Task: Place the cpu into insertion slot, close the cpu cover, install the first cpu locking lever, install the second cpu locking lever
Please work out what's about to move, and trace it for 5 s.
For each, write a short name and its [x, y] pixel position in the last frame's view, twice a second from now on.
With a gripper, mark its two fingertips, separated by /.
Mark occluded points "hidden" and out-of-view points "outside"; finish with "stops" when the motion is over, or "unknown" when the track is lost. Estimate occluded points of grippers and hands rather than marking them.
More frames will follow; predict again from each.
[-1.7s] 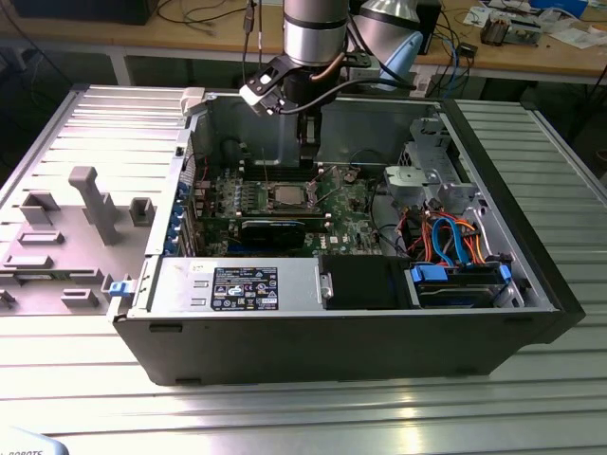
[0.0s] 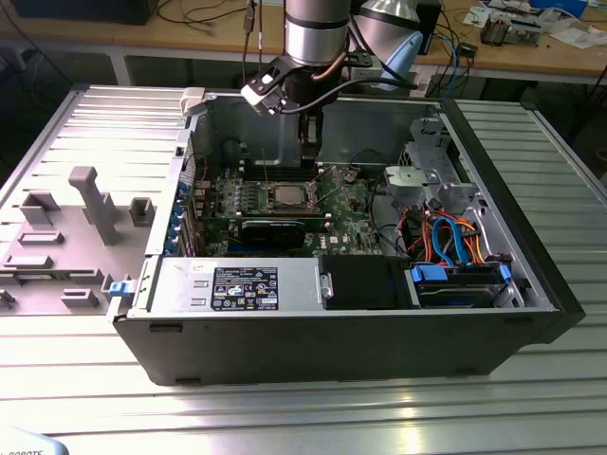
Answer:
gripper: [307, 168]/[307, 168] [307, 168]/[307, 168] [309, 168]/[309, 168] [313, 168]/[313, 168] [315, 168]/[315, 168] [315, 168]/[315, 168] [323, 168]/[323, 168] [330, 169]/[330, 169] [340, 170]/[340, 170] [345, 177]/[345, 177] [345, 177]/[345, 177]

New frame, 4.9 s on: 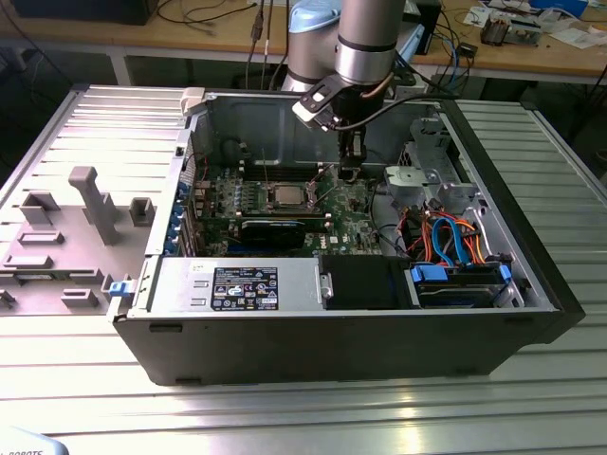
gripper: [345, 177]/[345, 177] [345, 177]/[344, 177] [344, 177]/[344, 177] [341, 177]/[341, 177] [337, 177]/[337, 177] [336, 177]/[336, 177] [335, 177]/[335, 177] [334, 177]/[334, 177] stops

